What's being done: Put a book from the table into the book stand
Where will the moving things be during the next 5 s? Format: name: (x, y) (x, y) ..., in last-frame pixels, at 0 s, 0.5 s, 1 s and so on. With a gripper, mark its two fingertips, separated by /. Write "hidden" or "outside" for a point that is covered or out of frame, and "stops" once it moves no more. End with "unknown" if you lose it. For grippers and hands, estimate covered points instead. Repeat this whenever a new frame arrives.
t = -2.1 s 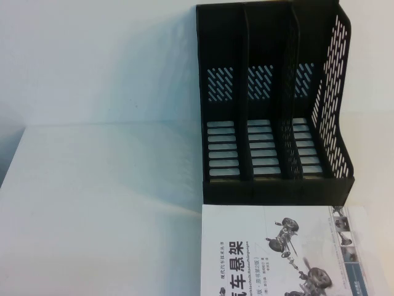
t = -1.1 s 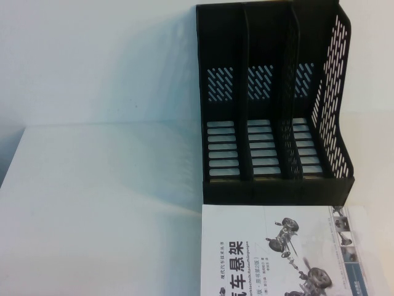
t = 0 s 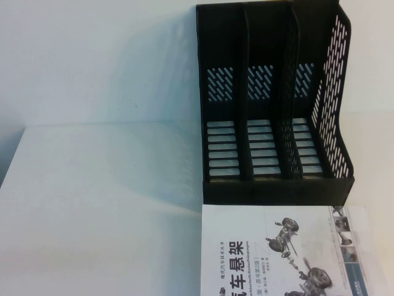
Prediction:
white book with car suspension cover: (288, 258) (288, 258) (288, 258) (288, 258) (288, 258) (288, 258) (288, 258) (298, 259) (305, 260) stops
robot's left gripper: outside outside outside outside (97, 218)/(97, 218) (162, 246)/(162, 246) (197, 262)/(197, 262) (215, 254)/(215, 254) (214, 262)/(214, 262) (210, 274)/(211, 274) (211, 276)/(211, 276)

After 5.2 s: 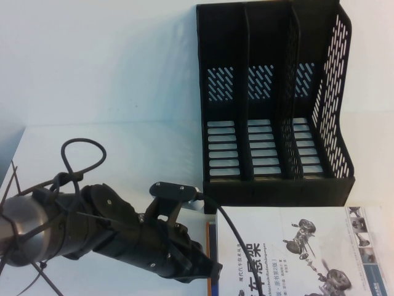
white book with car suspension cover: (305, 260) (305, 260) (310, 259) (312, 259) (313, 259) (314, 259) (316, 257) stops
robot's left gripper: (210, 272)/(210, 272) (211, 274)/(211, 274) (224, 280)/(224, 280) (232, 269)/(232, 269) (222, 275)/(222, 275) (226, 279)/(226, 279) (233, 276)/(233, 276) (236, 269)/(236, 269) (195, 246)/(195, 246) (143, 211)/(143, 211) (86, 226)/(87, 226)

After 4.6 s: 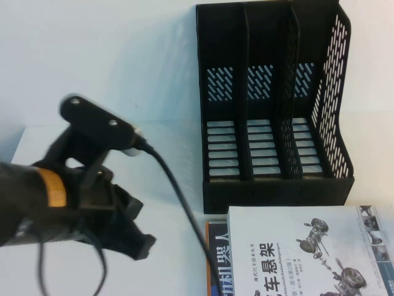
white book with car suspension cover: (318, 258) (318, 258) (318, 258) (318, 258) (317, 259) (316, 259) (316, 259) (315, 259) (313, 260) (315, 256) (333, 241)
robot's left gripper: (130, 210)/(130, 210) (81, 235)/(81, 235) (69, 262)/(69, 262) (71, 258)/(71, 258) (74, 254)/(74, 254) (81, 253)/(81, 253) (86, 250)/(86, 250) (88, 250)/(88, 250) (88, 250)/(88, 250) (90, 245)/(90, 245) (91, 244)/(91, 244)
robot's right gripper: outside outside outside outside outside outside outside (393, 255)/outside (388, 255)/(393, 264) (389, 249)/(392, 254) outside

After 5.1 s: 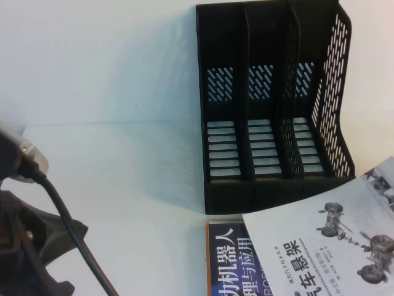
white book with car suspension cover: (337, 238) (355, 207) (389, 164) (388, 104) (391, 69) (385, 70) (373, 67) (356, 57) (342, 80) (326, 95) (310, 96)
robot's left gripper: (92, 241)/(92, 241) (94, 236)/(94, 236) (94, 236)/(94, 236) (95, 236)/(95, 236) (99, 243)/(99, 243) (101, 247)/(101, 248) (101, 248)/(101, 248) (101, 250)/(101, 250) (99, 249)/(99, 249) (99, 249)/(99, 249) (121, 263)/(121, 263)

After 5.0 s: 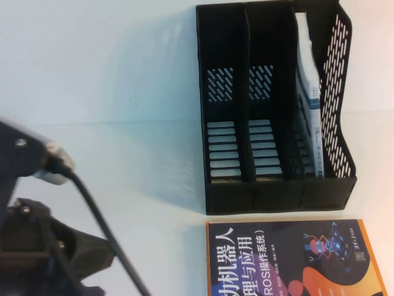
robot's left gripper: (121, 263)/(121, 263) (147, 269)/(147, 269) outside (175, 291)/(175, 291) outside (201, 284)/(201, 284) (173, 228)/(173, 228) (140, 215)/(140, 215) (139, 211)/(139, 211) (94, 206)/(94, 206) outside

